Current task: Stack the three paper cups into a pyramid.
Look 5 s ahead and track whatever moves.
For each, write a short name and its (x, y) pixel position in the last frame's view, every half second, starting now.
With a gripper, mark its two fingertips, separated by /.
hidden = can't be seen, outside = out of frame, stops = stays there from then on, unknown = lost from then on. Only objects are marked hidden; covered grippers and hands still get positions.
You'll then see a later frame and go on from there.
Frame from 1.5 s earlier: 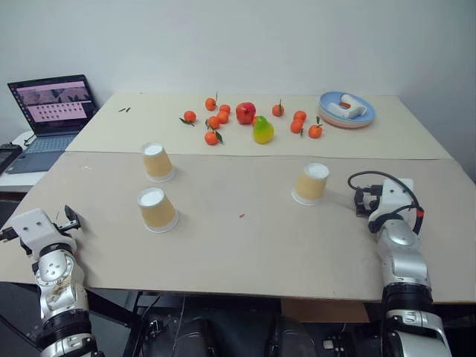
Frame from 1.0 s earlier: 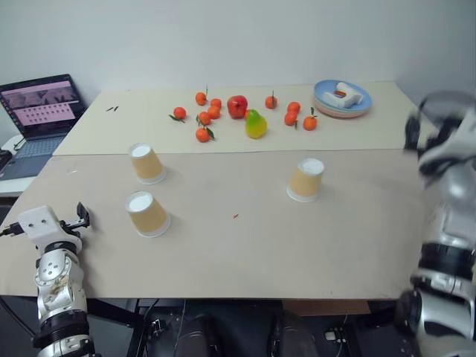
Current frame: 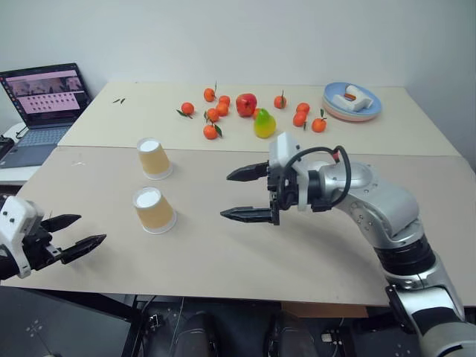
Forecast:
tan paper cup: (155, 210) (156, 209) (157, 208) (161, 208) (210, 202) (226, 201) (225, 202) (227, 202) (231, 202) (229, 202) (227, 202)
left gripper: (106, 236)/(82, 216) (136, 225)/(117, 202) (166, 214)/(152, 187) (173, 207)/(157, 184) (221, 201)/(208, 179) (242, 214)/(224, 185) (219, 196)/(208, 163) (164, 179)/(113, 178) (156, 158)/(112, 154) (162, 147)/(119, 143) (164, 139)/(127, 136)
right gripper: (220, 213)/(226, 178) (224, 208)/(233, 173) (228, 202)/(239, 169) (231, 199)/(243, 167) (235, 193)/(249, 162) (238, 193)/(252, 162) (237, 195)/(250, 164) (237, 195)/(250, 165) (237, 193)/(250, 164) stops

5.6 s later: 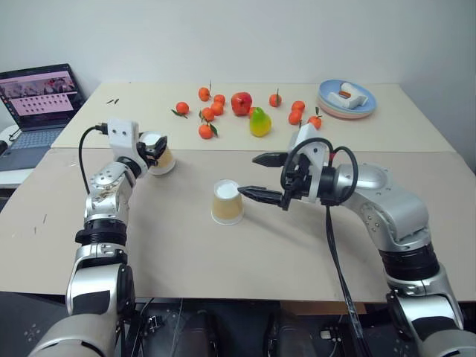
tan paper cup: (227, 202) (228, 202) (234, 203) (244, 204) stops
tan paper cup: (158, 153) (181, 171) (200, 198) (210, 203) (212, 206) stops
left gripper: (165, 136)/(141, 134) (193, 161)/(176, 148) (215, 195)/(205, 175) (227, 204)/(215, 180) (228, 212)/(214, 181) (212, 206)/(204, 172) (213, 205)/(203, 169) (212, 204)/(202, 167) (211, 200)/(200, 164) (207, 203)/(195, 167) (193, 215)/(179, 182)
right gripper: (237, 189)/(252, 161) (239, 189)/(254, 161) (243, 188)/(258, 161) (246, 185)/(262, 158) (251, 183)/(267, 156) (276, 175)/(294, 151) (337, 156)/(360, 138) (320, 184)/(337, 167) (305, 181)/(321, 165) (294, 176)/(311, 159) (292, 177)/(312, 160)

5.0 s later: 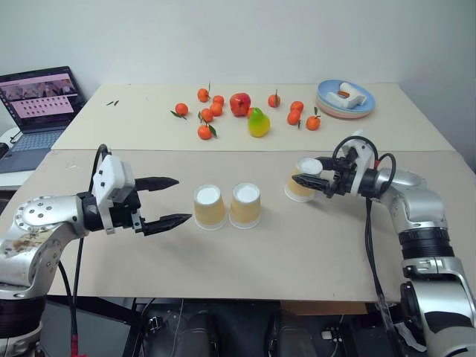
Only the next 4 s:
tan paper cup: (303, 180) (301, 180) (298, 164) (238, 128) (226, 163) (225, 170) (224, 176) stops
left gripper: (193, 215)/(179, 182) (188, 225)/(176, 189) (188, 225)/(176, 188) (191, 223)/(179, 187) (191, 223)/(179, 187) (192, 222)/(180, 186) (193, 222)/(180, 186) (165, 204)/(136, 185) (138, 186)/(92, 185)
right gripper: (292, 177)/(312, 160) (292, 176)/(311, 161) (289, 161)/(308, 146) (228, 126)/(245, 99) (213, 167)/(229, 135) (214, 176)/(228, 142) (215, 183)/(229, 148) (281, 178)/(306, 157) (347, 172)/(383, 166)

